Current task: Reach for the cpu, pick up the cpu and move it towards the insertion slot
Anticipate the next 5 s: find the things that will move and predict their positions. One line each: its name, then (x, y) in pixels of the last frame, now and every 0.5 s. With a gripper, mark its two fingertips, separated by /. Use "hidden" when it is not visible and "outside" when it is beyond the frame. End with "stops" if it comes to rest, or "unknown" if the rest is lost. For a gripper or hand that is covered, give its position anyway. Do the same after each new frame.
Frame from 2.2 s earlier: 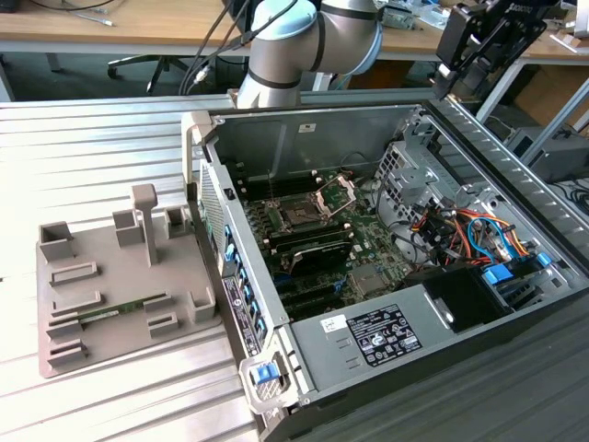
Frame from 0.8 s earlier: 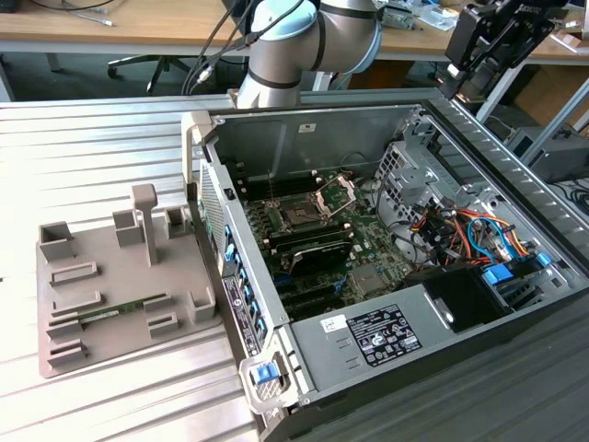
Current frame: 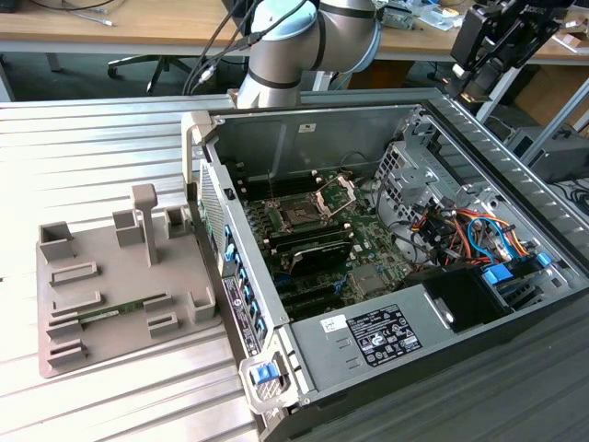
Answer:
square CPU chip: (474, 91) (474, 91) (473, 91) (473, 91) (472, 91) (470, 91) (467, 91) (463, 91) (460, 90) (455, 90) (448, 90)
gripper: (476, 91)/(453, 92) (478, 91)/(455, 92) (478, 91)/(456, 92) (478, 91)/(455, 92) (475, 91)/(452, 92) (474, 91)/(451, 92) (472, 91)/(449, 92) (468, 91)/(445, 92) (464, 91)/(441, 92) (458, 90)/(434, 91) (451, 90)/(426, 91)

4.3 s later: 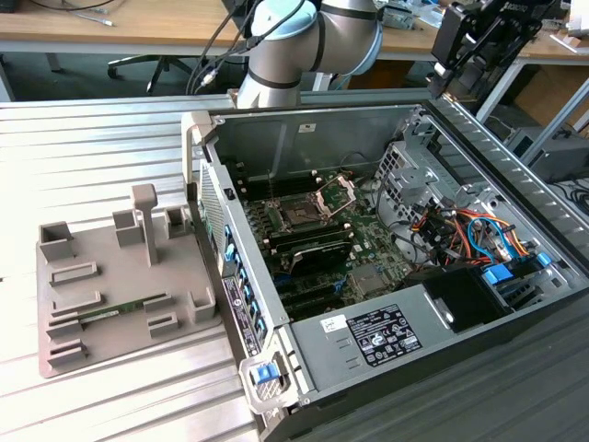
square CPU chip: (457, 90) (451, 90) (445, 89) (439, 90) (433, 91) (427, 92) (421, 93) (419, 94) stops
gripper: (461, 90)/(437, 91) (454, 90)/(430, 91) (447, 91)/(421, 91) (439, 91)/(413, 92) (420, 93)/(392, 93) (427, 92)/(399, 95) (426, 92)/(398, 95) (425, 93)/(397, 96) stops

